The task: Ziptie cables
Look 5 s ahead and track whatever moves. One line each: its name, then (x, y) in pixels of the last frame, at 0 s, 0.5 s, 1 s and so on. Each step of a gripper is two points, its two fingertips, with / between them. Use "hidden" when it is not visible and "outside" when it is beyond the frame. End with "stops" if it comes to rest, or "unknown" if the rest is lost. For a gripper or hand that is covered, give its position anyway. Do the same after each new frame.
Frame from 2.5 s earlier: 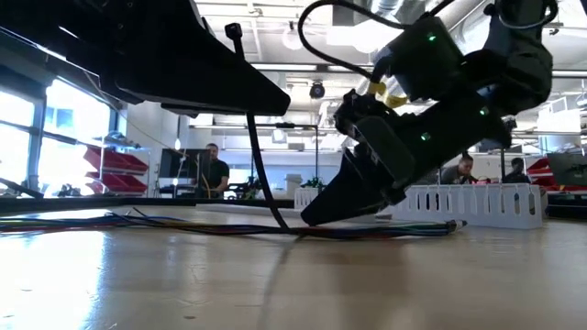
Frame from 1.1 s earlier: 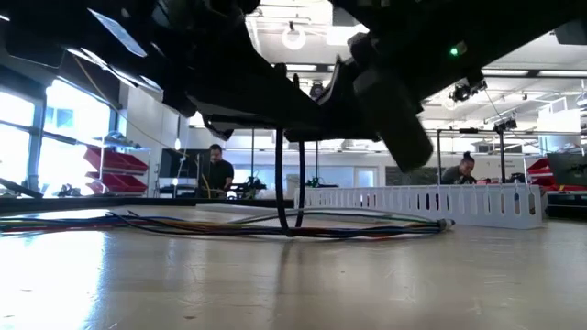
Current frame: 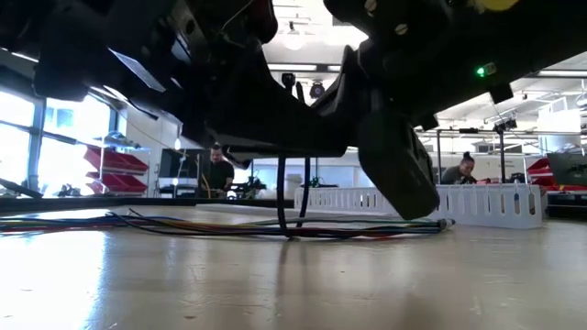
robot's right gripper: (290, 136)/(290, 136) (286, 131)/(286, 131) (279, 146)/(279, 146) (288, 133)/(288, 133) (288, 131)/(288, 131) (280, 130)/(280, 130) (283, 131)/(283, 131) (283, 134)/(283, 134) (283, 135)/(283, 135) (282, 129)/(282, 129) (284, 118)/(284, 118)

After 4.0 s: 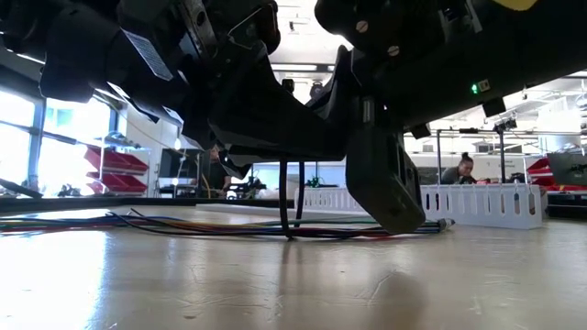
black zip tie: (292, 160) (290, 162) (288, 165) (278, 162) (276, 162) (276, 162) (280, 159) (272, 159) (267, 164) (266, 159) (262, 152)
multicolored cable bundle: (227, 226) (227, 226) (227, 226) (229, 226) (231, 228) (231, 228) (230, 225) (233, 226) (237, 230) (240, 229) (245, 227)
robot's left gripper: (349, 154)/(349, 154) (349, 155)/(349, 155) (354, 157)/(354, 157) (325, 162)/(325, 162) (324, 154)/(324, 154) (324, 152)/(324, 152) (327, 153)/(327, 153) (322, 154)/(322, 154) (295, 162)/(295, 160) (282, 164)/(280, 153) (275, 150)/(275, 150)
robot's right gripper: (283, 135)/(283, 135) (282, 129)/(282, 129) (284, 118)/(284, 118) (270, 118)/(270, 118) (272, 135)/(278, 112) (280, 154)/(284, 142) (279, 140)/(279, 140) (275, 136)/(275, 136) (275, 137)/(275, 137) stops

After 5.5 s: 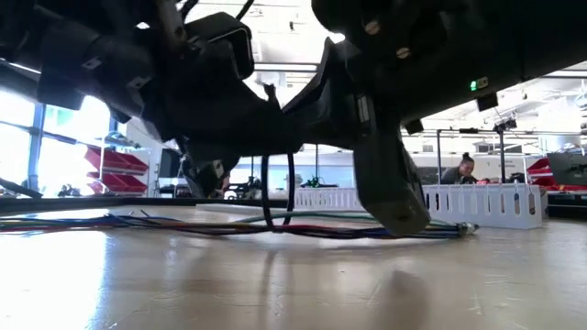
black zip tie: (276, 155) (271, 138) (266, 156) (269, 164) (278, 165) (286, 167) (298, 170) (296, 174) (283, 175) (280, 176) (277, 177)
multicolored cable bundle: (238, 226) (238, 214) (243, 227) (246, 232) (226, 229) (195, 224) (185, 223) stops
robot's left gripper: (305, 147)/(305, 147) (298, 126)/(298, 126) (277, 140)/(277, 140) (315, 182)/(315, 182) (323, 179)/(323, 179) (338, 179)/(338, 179) (334, 207)/(334, 207) (339, 221)/(340, 221) (317, 206)/(323, 207) (283, 203)/(280, 209) (219, 176)/(198, 185)
robot's right gripper: (269, 131)/(269, 131) (265, 120)/(265, 120) (284, 141)/(285, 118) (389, 232)/(361, 212) (386, 250)/(380, 245) (347, 216)/(344, 212) (353, 231)/(346, 219) (374, 197)/(372, 188) (377, 171)/(377, 162) stops

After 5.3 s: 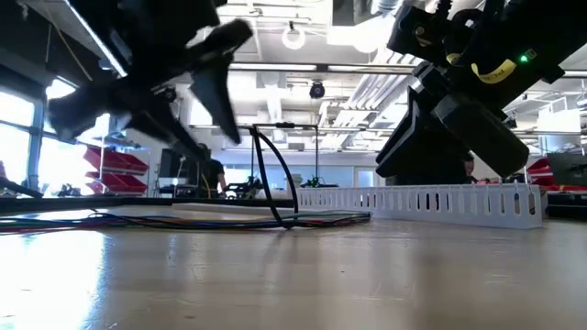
black zip tie: (275, 177) (280, 175) (289, 176) (312, 188) (319, 194) (321, 193) (323, 190) (325, 182) (321, 182) (316, 184) (304, 185)
robot's left gripper: (243, 142)/(219, 162) (285, 138)/(259, 158) (301, 127)/(300, 128) (354, 160)/(353, 161) (369, 163)/(368, 165) (370, 162)/(369, 164) (359, 157)/(358, 161) (353, 142)/(348, 152) (365, 139)/(357, 147) (358, 147)/(356, 149) (331, 164)/(331, 165)
robot's right gripper: (377, 171)/(377, 163) (377, 172)/(377, 164) (401, 174)/(399, 165) (422, 111)/(420, 105) (381, 132)/(380, 130) (366, 148)/(365, 147) (366, 145)/(366, 145) (371, 142)/(371, 142) (368, 138)/(368, 138) (368, 138)/(368, 138) (421, 182)/(421, 182)

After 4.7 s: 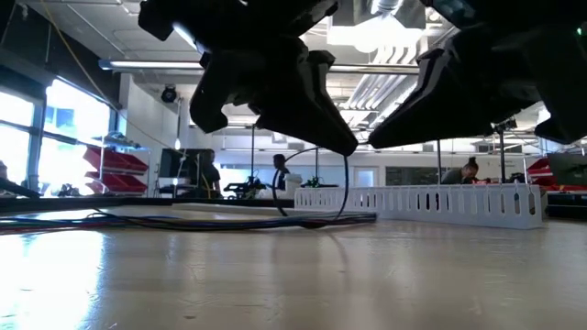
black zip tie: (313, 184) (300, 186) (301, 185) (303, 184) (306, 186) (308, 186) (310, 185) (320, 187) (368, 192) (396, 198) (405, 195)
robot's left gripper: (352, 151)/(352, 151) (336, 160)/(336, 160) (339, 157)/(339, 157) (341, 155)/(341, 155) (322, 168)/(322, 168) (322, 168)/(322, 168) (324, 167)/(324, 167) (325, 167)/(325, 167) (311, 177)/(311, 177) (309, 180)/(309, 180) (314, 178)/(314, 178)
robot's right gripper: (372, 143)/(372, 143) (415, 169)/(415, 169) (356, 174)/(355, 167) (339, 162)/(339, 161) (395, 186)/(395, 186) (408, 167)/(408, 166) (336, 173)/(339, 163) (337, 169)/(337, 168) (464, 213)/(464, 213) (576, 219)/(576, 219) (410, 126)/(411, 118)

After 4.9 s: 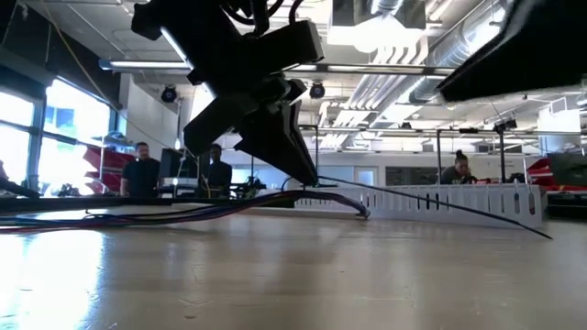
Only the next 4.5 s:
black zip tie: (404, 195) (415, 190) (423, 191) (442, 212) (448, 217) (442, 230) (448, 232) (448, 214) (441, 126) (441, 125)
multicolored cable bundle: (189, 214) (190, 212) (191, 211) (188, 210) (187, 213) (188, 224) (188, 224) (219, 225) (280, 231) (280, 231)
robot's left gripper: (313, 179)/(313, 179) (321, 173)/(321, 173) (324, 171)/(324, 171) (318, 176)/(318, 176) (317, 176)/(317, 177) (311, 175)/(306, 180) (284, 199)/(277, 204) (224, 231)/(213, 237) (225, 176)/(217, 179) (224, 143)/(224, 146)
robot's right gripper: (436, 99)/(435, 93) (335, 177)/(337, 169) (333, 174)/(334, 174) (420, 217)/(420, 217) (458, 216)/(458, 215) (453, 139)/(436, 132) (346, 208)/(336, 195) (388, 243)/(387, 243) (446, 154)/(421, 162) (407, 185)/(409, 177)

